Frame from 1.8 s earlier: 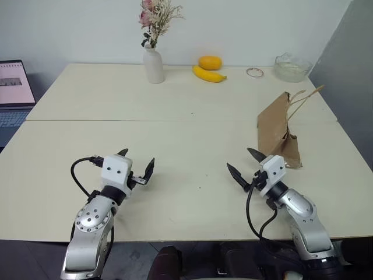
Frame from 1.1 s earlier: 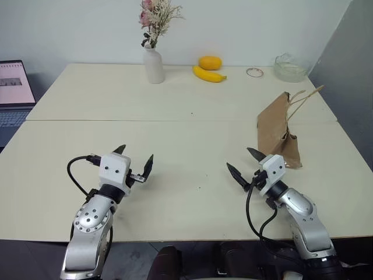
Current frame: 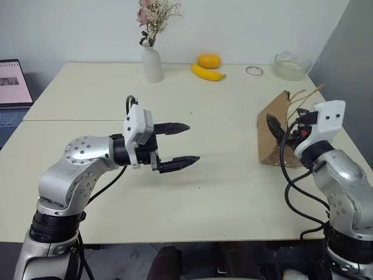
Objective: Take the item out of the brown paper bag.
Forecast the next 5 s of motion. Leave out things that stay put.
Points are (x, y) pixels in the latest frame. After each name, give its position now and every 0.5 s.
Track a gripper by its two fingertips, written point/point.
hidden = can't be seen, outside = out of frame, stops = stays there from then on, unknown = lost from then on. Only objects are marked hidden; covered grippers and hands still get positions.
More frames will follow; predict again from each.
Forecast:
brown paper bag: (278, 133) (278, 133) (278, 133) (276, 130) (264, 117) (252, 103) (217, 106) (196, 114) stops
left gripper: (191, 127)/(200, 157) (191, 128)/(201, 157) (191, 128)/(201, 157) (188, 130)/(200, 158) (179, 134)/(195, 159) (169, 137)/(189, 159) (145, 138)/(169, 155) (126, 140)/(153, 153) (121, 133)/(150, 146) (117, 124)/(147, 138) (117, 122)/(148, 135)
right gripper: (267, 114)/(296, 108) (276, 104)/(297, 100) (285, 95)/(297, 92) (292, 88)/(294, 86) (273, 71)/(275, 69) (254, 54)/(256, 51) (211, 55)/(213, 52) (179, 61)/(181, 58) (179, 64)/(180, 61) (183, 68)/(185, 66) (182, 67)/(183, 65)

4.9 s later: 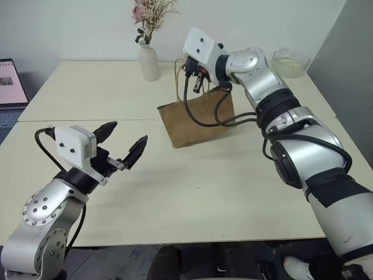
brown paper bag: (196, 116) (197, 116) (192, 108) (195, 108) (200, 111) (201, 113) (207, 116) (212, 119) (211, 120) (211, 121) (213, 139)
left gripper: (117, 122)/(147, 135) (118, 122)/(148, 136) (119, 121)/(148, 136) (117, 121)/(146, 136) (118, 122)/(147, 138) (122, 125)/(150, 141) (137, 113)/(163, 131) (157, 81)/(180, 101) (166, 94)/(180, 107) (176, 107)/(181, 112) (178, 141)/(178, 143)
right gripper: (181, 68)/(183, 65) (183, 66)/(185, 64) (181, 55)/(183, 53) (182, 56)/(184, 53) (186, 64)/(187, 61) (189, 68)/(191, 66) (207, 82)/(215, 70) (231, 105)/(248, 82) (230, 124)/(249, 103) (230, 144)/(250, 124) (233, 156)/(252, 136)

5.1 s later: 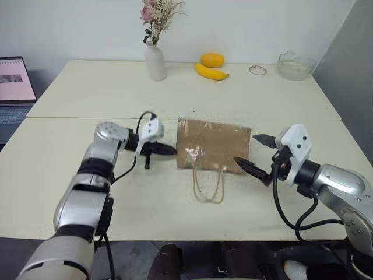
brown paper bag: (213, 146) (210, 146) (210, 146) (211, 143) (211, 140) (212, 137) (214, 137) (211, 137) (210, 141) (208, 145) (208, 148)
red ketchup bottle: hidden hidden hidden hidden hidden hidden (211, 139) (210, 142) (210, 146) (209, 148) (208, 149)
left gripper: (177, 151)/(177, 153) (180, 153)/(177, 169) (203, 160)/(198, 179) (211, 151)/(208, 164) (219, 142)/(218, 150) (226, 135)/(226, 137) (228, 109)/(229, 110) (224, 69)/(225, 71) (230, 62)/(231, 65) (236, 70)/(236, 72) (230, 70)/(231, 72)
right gripper: (233, 156)/(252, 136) (247, 180)/(263, 157) (238, 199)/(252, 176) (226, 201)/(240, 176) (213, 202)/(228, 176) (203, 198)/(215, 176) (206, 188)/(210, 182) (208, 189)/(210, 187) (213, 196)/(219, 180) (213, 177)/(225, 156) (207, 163)/(215, 143)

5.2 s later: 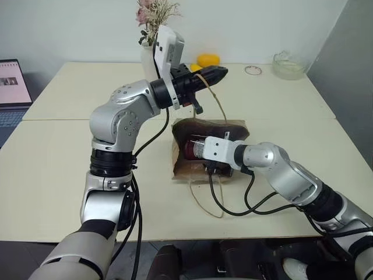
brown paper bag: (209, 149) (204, 145) (204, 143) (205, 140) (207, 141) (234, 125) (253, 109) (207, 149) (195, 137) (195, 135) (196, 134)
red ketchup bottle: (207, 150) (206, 149) (205, 146) (201, 138) (208, 121) (258, 55) (300, 2) (350, 0) (294, 95) (281, 128) (274, 146)
left gripper: (227, 69)/(228, 71) (223, 66)/(224, 69) (221, 66)/(222, 69) (219, 65)/(219, 68) (216, 66)/(216, 68) (213, 68)/(213, 70) (211, 69)/(212, 71) (209, 68)/(209, 71) (206, 66)/(206, 69) (202, 69)/(204, 72) (197, 72)/(201, 76)
right gripper: (205, 164)/(207, 142) (201, 161)/(202, 141) (202, 158)/(204, 139) (199, 154)/(202, 129) (208, 138)/(215, 115) (263, 52)/(277, 43) (311, 0)/(327, 0) (355, 0)/(372, 0) (283, 112)/(304, 96) (267, 134)/(283, 112) (250, 143)/(267, 116)

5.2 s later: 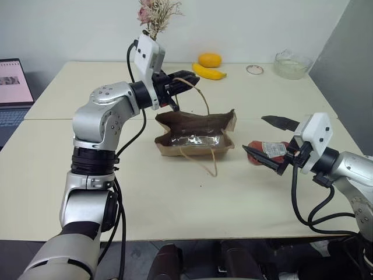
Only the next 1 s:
left gripper: (195, 73)/(200, 78) (178, 79)/(193, 98) (154, 80)/(176, 100)
right gripper: (242, 146)/(261, 117) (237, 143)/(256, 117) (235, 130)/(254, 105)

